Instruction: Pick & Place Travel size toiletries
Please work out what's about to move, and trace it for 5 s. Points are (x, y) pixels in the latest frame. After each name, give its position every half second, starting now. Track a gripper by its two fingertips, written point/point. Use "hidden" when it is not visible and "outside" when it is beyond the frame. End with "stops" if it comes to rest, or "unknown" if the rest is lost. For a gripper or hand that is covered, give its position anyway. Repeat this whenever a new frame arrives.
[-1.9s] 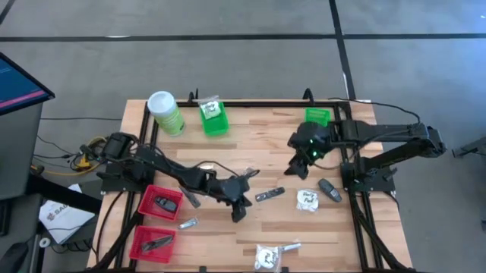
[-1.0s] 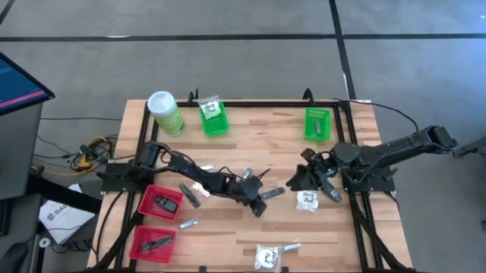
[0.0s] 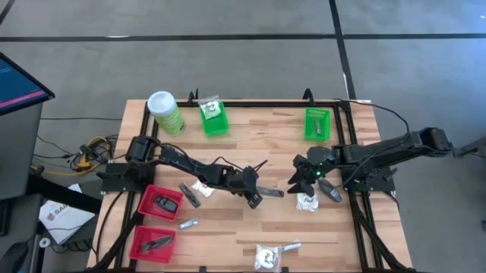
robot's left gripper: (257, 193)/(257, 193) (257, 192)/(257, 192) (256, 192)/(256, 192) (252, 195)/(252, 195) (250, 197)/(250, 197) (248, 198)/(248, 198) (251, 195)/(251, 195) stops
robot's right gripper: (287, 192)/(287, 184) (283, 196)/(284, 188) (280, 198)/(281, 189) (276, 200)/(278, 191) (276, 200)/(278, 192) (273, 189)/(275, 182) (273, 190)/(275, 182) (273, 190)/(275, 182) (274, 192)/(277, 184) (271, 200)/(273, 194) (266, 204)/(267, 197)

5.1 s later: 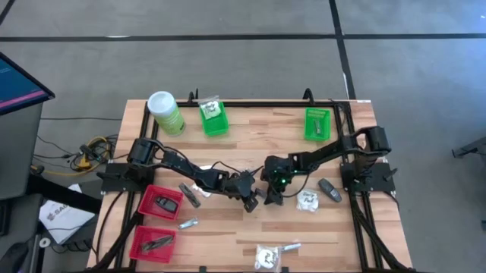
long metal nail clipper: (269, 196) (268, 199) (264, 179) (267, 150) (263, 153) (262, 153) (251, 163) (237, 174) (222, 186) hidden hidden
robot's left gripper: (252, 196)/(252, 196) (251, 199)/(251, 199) (254, 176)/(254, 176) (253, 152)/(254, 153) (257, 142)/(258, 147) (262, 145)/(263, 149) (262, 146)/(263, 146) (255, 155)/(255, 156) (226, 181)/(226, 181) (186, 221)/(186, 221) (159, 247)/(159, 247)
robot's right gripper: (266, 206)/(267, 199) (265, 205)/(265, 205) (261, 180)/(261, 180) (264, 147)/(264, 147) (259, 153)/(259, 153) (258, 154)/(258, 154) (259, 157)/(258, 155) (265, 168)/(261, 164) (270, 167)/(263, 164) (263, 166)/(258, 163) (261, 170)/(255, 167)

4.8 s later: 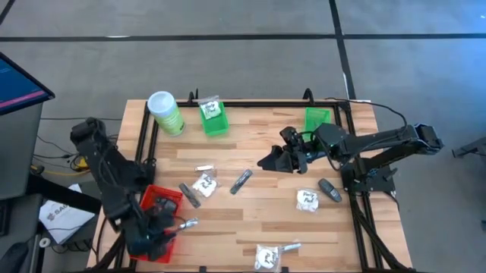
robot's left gripper: (168, 241)/(168, 241) (153, 247)/(153, 247) (155, 240)/(155, 241) (150, 239)/(150, 246) (180, 211)/(181, 217) (202, 197)/(203, 200) (224, 211)/(224, 211) stops
robot's right gripper: (262, 167)/(257, 164) (257, 172)/(252, 169) (252, 178)/(247, 175) (253, 178)/(247, 176) (257, 194)/(255, 193) (279, 207)/(279, 206) (299, 203)/(299, 203) (323, 189)/(323, 189) (337, 188)/(338, 187) (328, 188)/(337, 182) (323, 187)/(338, 181)

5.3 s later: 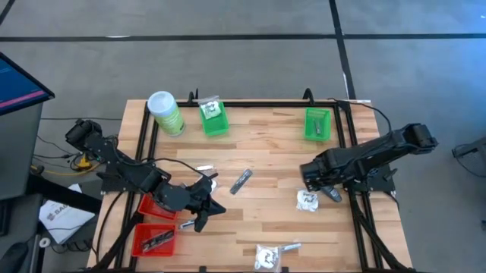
dark gray oval nail clipper: (330, 191) (324, 197) (327, 197) (332, 197) (332, 200) (329, 206) (329, 208) (329, 208) (329, 209) (327, 212) (324, 216)
small white plastic packet: (307, 200) (302, 203) (300, 204) (300, 204) (300, 204) (299, 205) (292, 202) (288, 200) stops
robot's right gripper: (320, 188)/(334, 183) (300, 191)/(315, 190) (297, 200)/(309, 196) (312, 207)/(321, 198) (332, 201)/(340, 188) (327, 211)/(334, 197) (307, 215)/(315, 202) (314, 206)/(320, 192) (327, 218)/(331, 202) (324, 223)/(329, 209) (320, 221)/(324, 212)

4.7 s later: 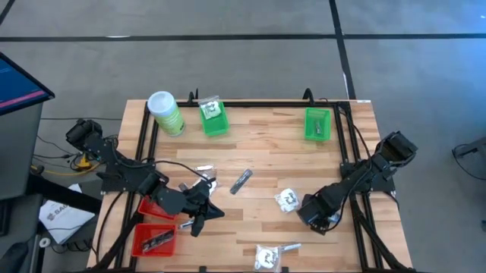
dark gray oval nail clipper: (327, 214) (322, 217) (303, 220) (268, 206) (249, 195) (244, 193) (239, 184) (238, 180) stops
robot's left gripper: (224, 215)/(224, 215) (224, 214)/(224, 214) (225, 208)/(225, 208) (225, 205)/(225, 205) (229, 190)/(228, 194) (233, 173)/(230, 183) (235, 167)/(232, 178) (242, 165)/(239, 175) (242, 162)/(239, 171) stops
robot's right gripper: (323, 222)/(328, 210) (316, 221)/(321, 213) (302, 226)/(307, 219) (260, 209)/(264, 202) (242, 192)/(246, 185) (241, 198)/(243, 191) (235, 186)/(238, 180) (234, 182)/(237, 177) (233, 181)/(236, 175) (233, 178)/(236, 173) (234, 186)/(238, 179)

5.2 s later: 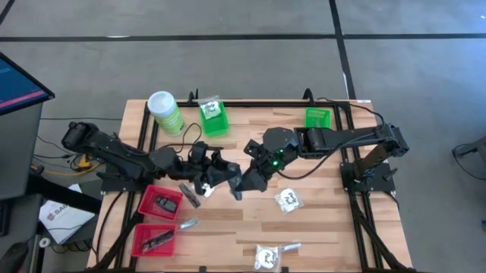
dark gray oval nail clipper: (235, 181) hidden hidden hidden hidden hidden hidden hidden hidden hidden (173, 199)
robot's left gripper: (240, 166)/(237, 172) (237, 181)/(234, 187) (219, 204)/(220, 212) (177, 196)/(180, 204) (165, 195)/(167, 204) (166, 196)/(167, 205) (168, 200)/(170, 210) (167, 201)/(169, 211) (168, 202)/(170, 213) (170, 200)/(173, 210) (176, 193)/(179, 202)
robot's right gripper: (236, 192)/(239, 184) (242, 195)/(241, 187) (246, 197)/(243, 187) (244, 194)/(244, 185) stops

